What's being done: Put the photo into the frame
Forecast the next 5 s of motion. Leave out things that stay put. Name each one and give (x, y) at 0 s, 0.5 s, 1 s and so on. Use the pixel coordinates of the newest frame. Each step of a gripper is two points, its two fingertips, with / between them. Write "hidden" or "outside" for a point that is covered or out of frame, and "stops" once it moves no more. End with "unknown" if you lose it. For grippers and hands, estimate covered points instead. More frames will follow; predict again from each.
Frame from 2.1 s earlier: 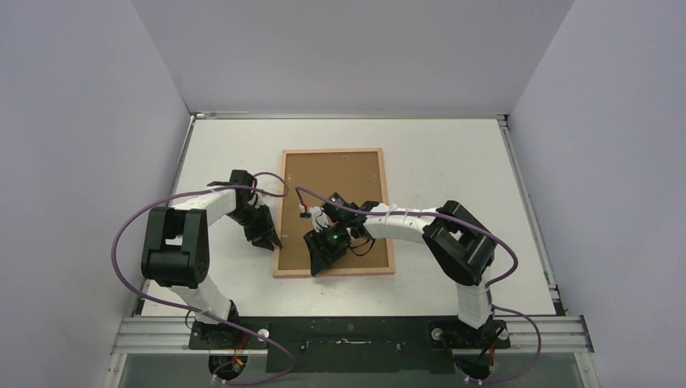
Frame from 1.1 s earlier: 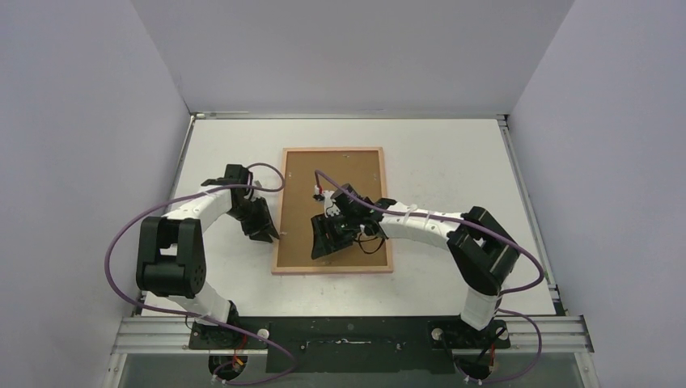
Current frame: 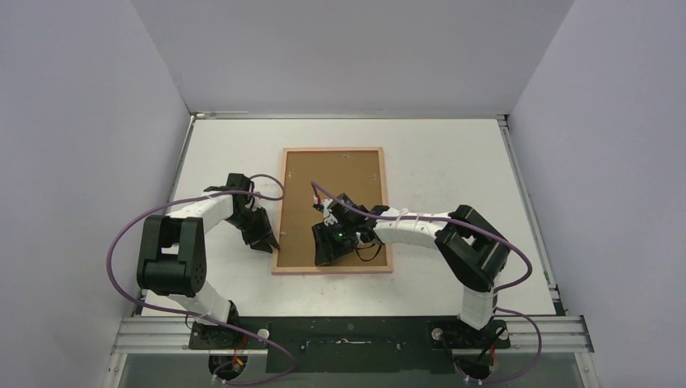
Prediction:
robot's left gripper: (273, 250)/(278, 248) (274, 250)/(279, 248) (274, 250)/(279, 247) (274, 250)/(279, 247) (276, 250)/(281, 248) (286, 258)/(291, 255) (278, 246)/(296, 235) (273, 214)/(282, 207) (280, 204)/(285, 200) (284, 202)/(288, 199) (287, 201)/(290, 199)
robot's right gripper: (316, 264)/(327, 259) (317, 267)/(326, 262) (316, 270)/(325, 266) (315, 270)/(324, 266) (319, 249)/(331, 245) (323, 216)/(336, 217) (320, 199)/(333, 203) (302, 181)/(311, 184) (294, 180)/(300, 183) (291, 179)/(296, 181) (289, 178)/(295, 180)

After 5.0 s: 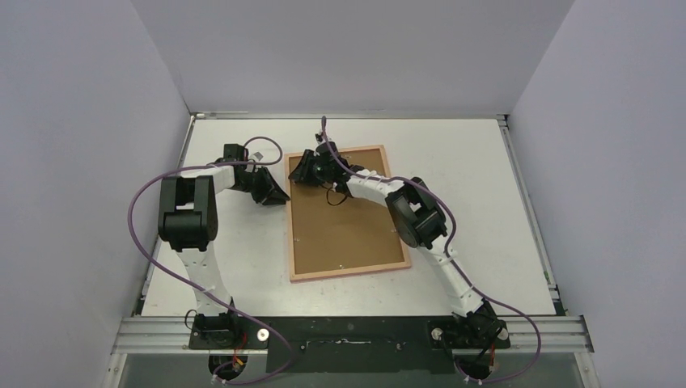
robot's right gripper: (289, 178)/(294, 180) (288, 178)/(294, 179) (288, 180)/(293, 180) (288, 182)/(294, 181) (285, 182)/(293, 181) (283, 184)/(291, 181) (283, 187)/(291, 183) (283, 189)/(290, 184) (284, 191)/(291, 186) (294, 179)/(305, 181) (341, 148)/(358, 151)

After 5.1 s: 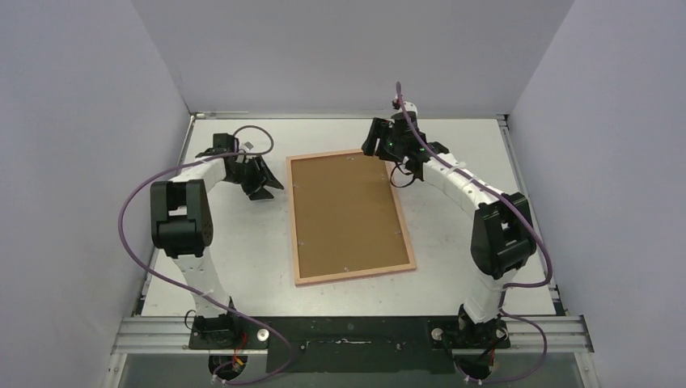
wooden picture frame with brown backing: (345, 214) (345, 214) (345, 216) (342, 223) (343, 233) (343, 240) stops
robot's left gripper: (274, 196)/(283, 188) (270, 203)/(279, 195) (268, 209)/(278, 201) (284, 208)/(294, 200) (314, 207)/(324, 201) (320, 209)/(330, 204) stops
robot's right gripper: (364, 148)/(383, 152) (389, 192)/(408, 193) (393, 210)/(401, 211) (391, 229)/(397, 229) (387, 226)/(405, 227) (384, 207)/(402, 208) (385, 199)/(402, 201) (385, 202)/(400, 204) (386, 203)/(402, 206) (389, 205)/(400, 207) (391, 206)/(400, 208)

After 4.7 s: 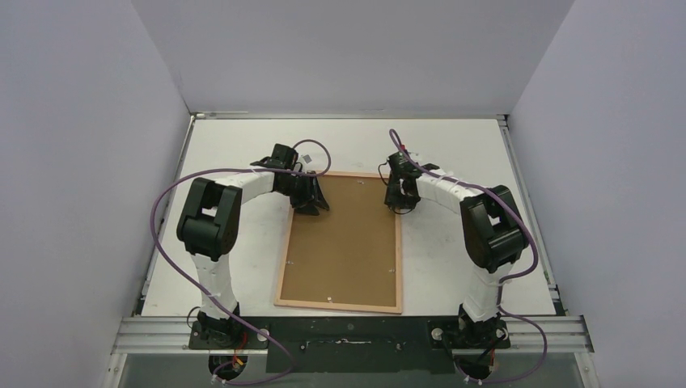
robot's left gripper: (320, 213)/(329, 209) (320, 213)/(329, 208) (308, 193)/(319, 188) (273, 205)/(291, 196) (271, 207)/(290, 200) (277, 202)/(292, 197) (281, 203)/(293, 198) stops
robot's right gripper: (390, 205)/(400, 207) (391, 207)/(400, 208) (391, 209)/(397, 210) (388, 203)/(403, 205) (372, 174)/(390, 173) (347, 180)/(364, 170) (352, 191)/(364, 178) (355, 185)/(367, 172) (358, 183)/(369, 170) (354, 184)/(365, 172) (355, 184)/(364, 174)

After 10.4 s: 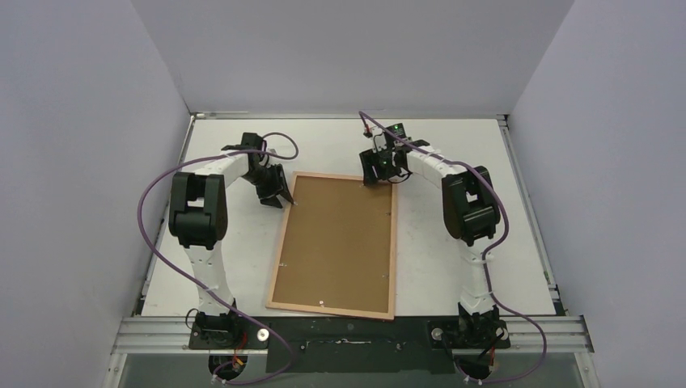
robot's left gripper: (282, 206)/(292, 201) (283, 196)/(296, 190) (289, 192)/(299, 187) (291, 192)/(299, 188) (290, 192)/(299, 188) (277, 170)/(291, 164) (235, 182)/(252, 174) (203, 219)/(232, 199) (199, 240)/(224, 214) (199, 249)/(222, 223) (202, 250)/(224, 223)
robot's right gripper: (365, 183)/(380, 177) (367, 185)/(382, 178) (366, 186)/(381, 178) (363, 183)/(377, 176) (362, 181)/(377, 175) (365, 165)/(384, 165) (325, 187)/(346, 188) (278, 219)/(299, 217) (271, 230)/(291, 226) (274, 237)/(287, 233) (284, 234)/(289, 232)

